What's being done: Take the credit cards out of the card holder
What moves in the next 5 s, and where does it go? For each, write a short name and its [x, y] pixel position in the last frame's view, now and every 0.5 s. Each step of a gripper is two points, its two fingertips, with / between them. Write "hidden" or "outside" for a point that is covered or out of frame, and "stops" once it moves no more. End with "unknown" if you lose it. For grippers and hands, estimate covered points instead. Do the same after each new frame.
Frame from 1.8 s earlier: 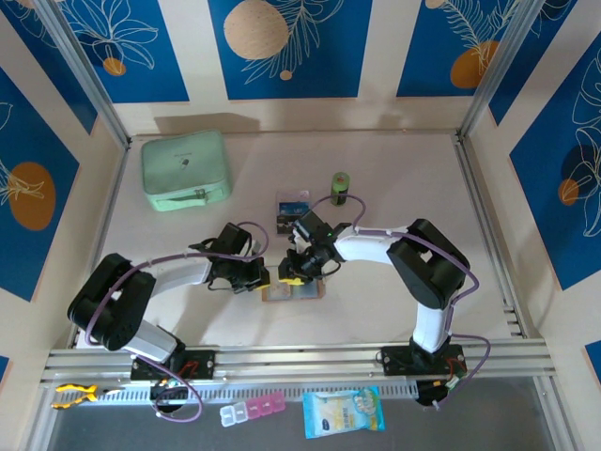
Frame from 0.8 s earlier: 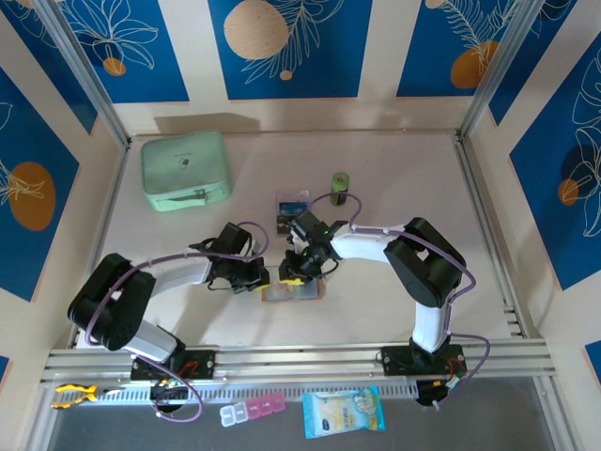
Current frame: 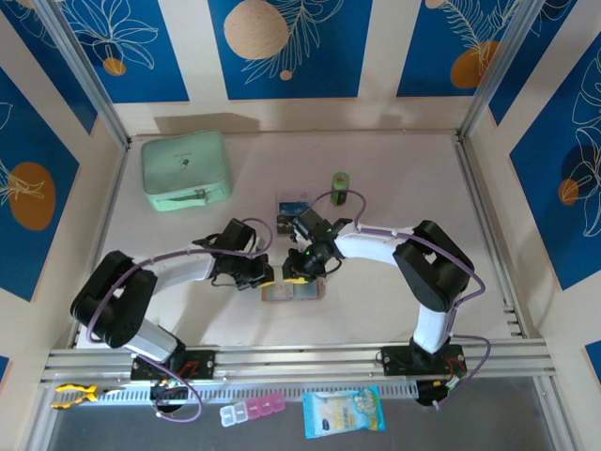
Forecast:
pale pink patterned credit card: [283, 283] [283, 283] [283, 282] [284, 282] [285, 282] [285, 282] [285, 282] [285, 281] [285, 280] [286, 280] [296, 281]
robot's right gripper: [290, 272]/[297, 274] [292, 271]/[299, 273] [290, 272]/[297, 274] [293, 273]/[300, 275] [294, 273]/[301, 275] [295, 275]/[302, 277] [296, 274]/[302, 276] [296, 273]/[301, 275] [295, 271]/[298, 273] [297, 272]/[297, 272] [309, 271]/[309, 271]

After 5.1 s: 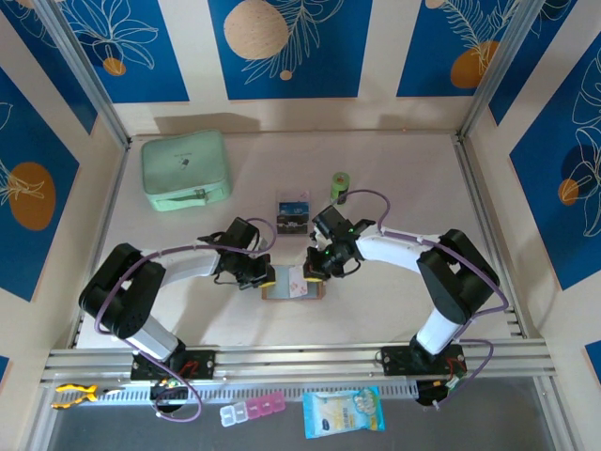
pale pink patterned credit card: [299, 281] [300, 281] [302, 277] [303, 272] [309, 248] [305, 218] [300, 194] stops
robot's left gripper: [274, 281]/[274, 281] [274, 281]/[274, 281] [281, 282]/[281, 282] [272, 280]/[272, 280] [263, 279]/[263, 278] [252, 279]/[253, 278] [248, 279]/[249, 278] [244, 280]/[246, 279] [227, 269]/[245, 264] [193, 246]/[226, 241] [164, 220]/[197, 216]
robot's right gripper: [311, 271]/[311, 271] [311, 270]/[311, 270] [310, 271]/[310, 271] [313, 260]/[313, 260] [321, 235]/[321, 235] [315, 208]/[315, 208] [310, 181]/[310, 181] [308, 185]/[309, 182] [320, 185]/[327, 173] [344, 211]/[370, 194] [368, 215]/[398, 210]

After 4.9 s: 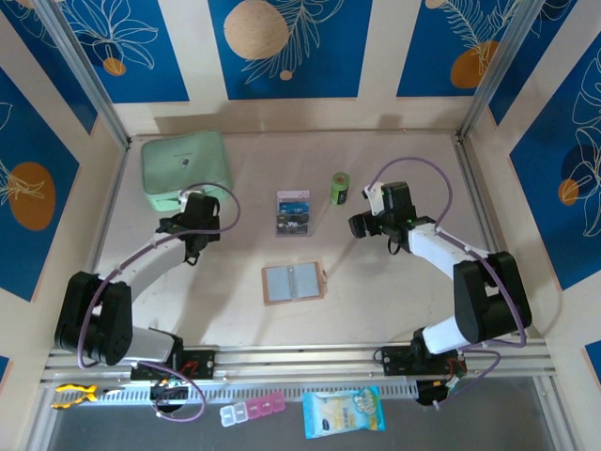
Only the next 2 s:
robot's left gripper: [169, 224]/[203, 222] [155, 224]/[188, 218] [168, 217]/[201, 214] stops
robot's right gripper: [365, 215]/[395, 208] [383, 207]/[414, 208] [387, 198]/[418, 201] [387, 206]/[417, 209] [387, 205]/[417, 208]

